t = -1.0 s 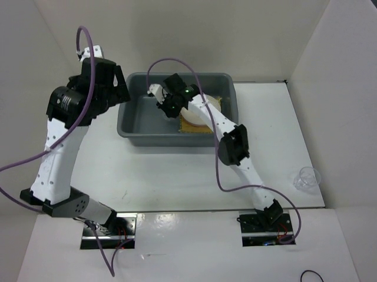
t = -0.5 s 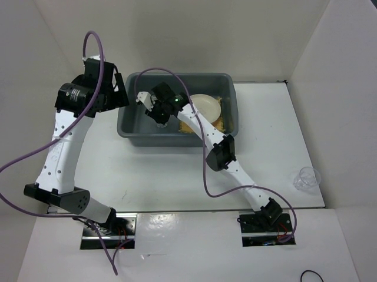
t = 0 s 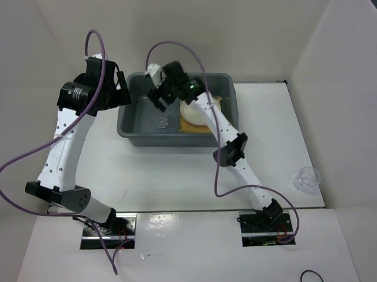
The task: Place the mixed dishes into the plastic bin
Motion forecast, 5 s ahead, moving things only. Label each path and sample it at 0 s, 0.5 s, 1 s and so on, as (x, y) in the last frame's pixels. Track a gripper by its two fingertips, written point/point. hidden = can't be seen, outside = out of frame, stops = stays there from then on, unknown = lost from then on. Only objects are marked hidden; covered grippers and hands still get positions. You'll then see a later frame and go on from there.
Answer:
clear plastic cup: (307, 179) (307, 179) hidden hidden hidden hidden hidden (235, 80) (186, 103) (167, 119) (168, 123)
robot's left gripper: (99, 105)/(124, 99) (105, 104)/(129, 99) (120, 100)/(142, 94) (126, 97)/(147, 92) (121, 106)/(142, 101) (123, 109)/(144, 104) (120, 111)/(142, 106) (117, 114)/(138, 108) (115, 112)/(136, 105) (113, 119)/(133, 112) (112, 122)/(132, 115)
robot's right gripper: (157, 106)/(168, 92) (267, 100)/(288, 98) (281, 160)/(302, 162) (283, 163)/(305, 163) (285, 163)/(307, 162) (285, 178)/(306, 178) (297, 182)/(297, 181) (277, 87)/(277, 87) (186, 103)/(186, 103) (172, 121)/(172, 121) (171, 130)/(171, 130)

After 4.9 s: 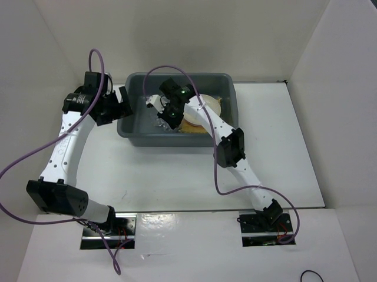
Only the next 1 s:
robot's right gripper: (172, 128)/(172, 128) (164, 133)/(168, 122) (179, 107)/(192, 92)

